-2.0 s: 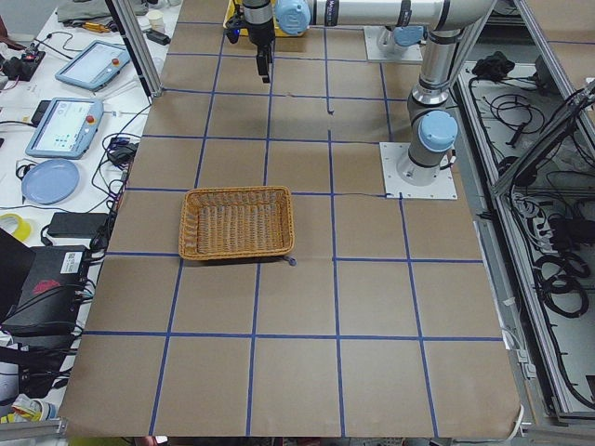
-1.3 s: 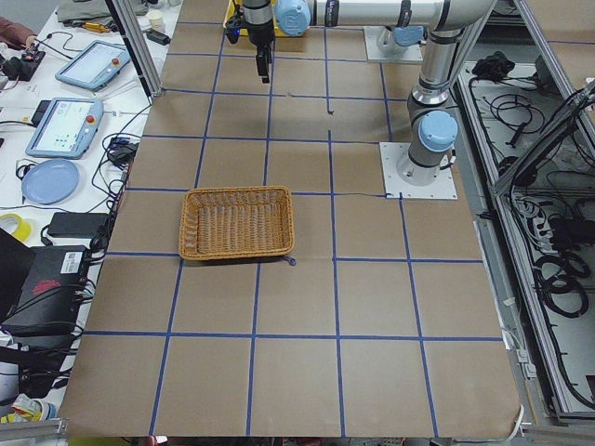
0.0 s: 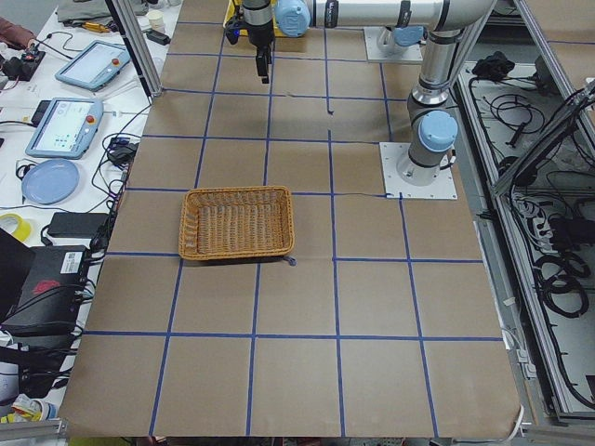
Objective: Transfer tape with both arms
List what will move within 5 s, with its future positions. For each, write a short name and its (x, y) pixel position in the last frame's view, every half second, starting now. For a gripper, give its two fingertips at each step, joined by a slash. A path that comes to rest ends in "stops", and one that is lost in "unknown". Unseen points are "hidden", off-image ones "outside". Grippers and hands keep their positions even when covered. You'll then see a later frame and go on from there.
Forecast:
robot's right gripper: outside outside outside outside outside (276, 4)/outside (276, 10)/(267, 1) (275, 12)/(269, 6) (267, 2)/outside outside (240, 8)/(239, 5)

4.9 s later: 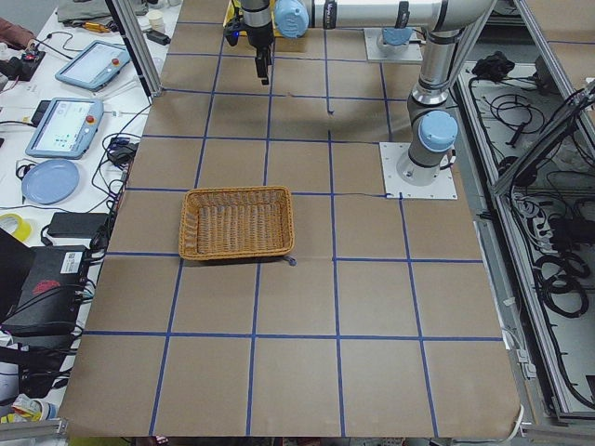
yellow tape roll: hidden hidden (254, 77) (261, 83) (268, 88) stops
robot's left gripper: (266, 84)/(268, 66) (266, 85)/(268, 66) (266, 85)/(268, 67) (266, 86)/(268, 67) (265, 86)/(268, 67) (262, 83)/(265, 65) (258, 71)/(258, 52) (256, 69)/(256, 50) (264, 81)/(264, 63) (271, 99)/(271, 82) (268, 101)/(269, 85)
robot's right gripper: (240, 2)/outside (245, 44)/(244, 41) (259, 74)/(259, 70) (268, 83)/(268, 79) (264, 80)/(264, 69) (257, 44)/(257, 29) (268, 1)/outside outside stops

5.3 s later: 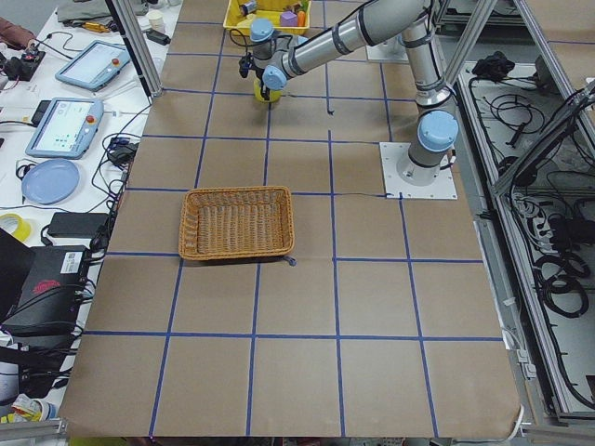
yellow tape roll: (268, 88) (260, 92) (253, 99) (253, 132) (252, 164) (251, 193) (248, 207) (246, 222) stops
robot's left gripper: (267, 100)/(268, 92) (261, 101)/(262, 97) (252, 111)/(253, 107) (250, 137)/(250, 132) (253, 178)/(253, 173) (248, 216)/(248, 210) (244, 229)/(245, 223) (238, 234)/(241, 218) (234, 195)/(236, 173) (243, 135)/(243, 114) (257, 95)/(258, 75)

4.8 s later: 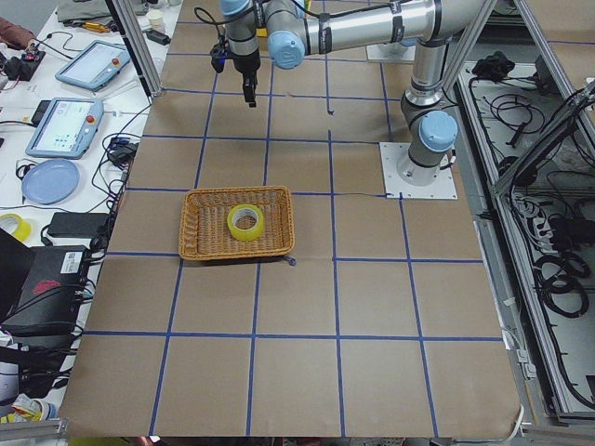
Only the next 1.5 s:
robot's left gripper: (253, 108)/(253, 87) (260, 88)/(261, 68) (267, 86)/(268, 67) (266, 89)/(268, 69)

